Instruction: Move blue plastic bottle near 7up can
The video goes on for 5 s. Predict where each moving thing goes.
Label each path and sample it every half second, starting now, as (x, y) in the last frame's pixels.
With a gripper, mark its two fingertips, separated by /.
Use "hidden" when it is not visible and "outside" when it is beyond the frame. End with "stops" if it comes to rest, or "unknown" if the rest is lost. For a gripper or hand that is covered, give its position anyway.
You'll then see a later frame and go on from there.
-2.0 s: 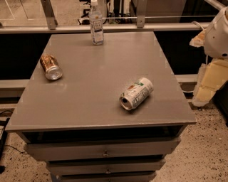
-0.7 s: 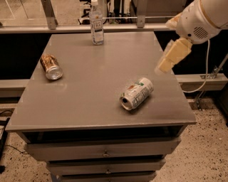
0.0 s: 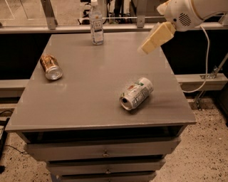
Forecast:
robot gripper: (140, 51)/(158, 9) (134, 51)/(153, 11) (113, 48)/(136, 16) (100, 42)/(124, 17) (90, 35)/(114, 15) (86, 32)/(108, 15) (84, 30)/(105, 15) (83, 27)/(102, 14) (79, 25)/(98, 14) (84, 21)/(95, 15) (90, 19)/(97, 14)

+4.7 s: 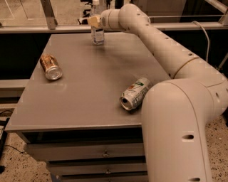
clear plastic bottle: (97, 23) (100, 20) (98, 16) (96, 14) (96, 15) (103, 16) (111, 17) (124, 22) (140, 33) (142, 42) (144, 51)
robot gripper: (88, 21)/(95, 16) (91, 18)/(98, 14) (90, 14)/(96, 10) (88, 11)/(94, 7) (87, 12)/(94, 8) (94, 14)/(101, 9) (101, 16)/(108, 10) (115, 21)/(121, 14) (129, 33)/(135, 24) (132, 42)/(138, 33) (134, 51)/(140, 41)

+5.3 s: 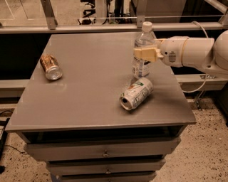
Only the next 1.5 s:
clear plastic bottle: (144, 52) (141, 57) (141, 59) (141, 59)
robot gripper: (134, 53)/(140, 43) (132, 57)/(138, 47) (129, 62)/(140, 45) (128, 67)/(143, 42)

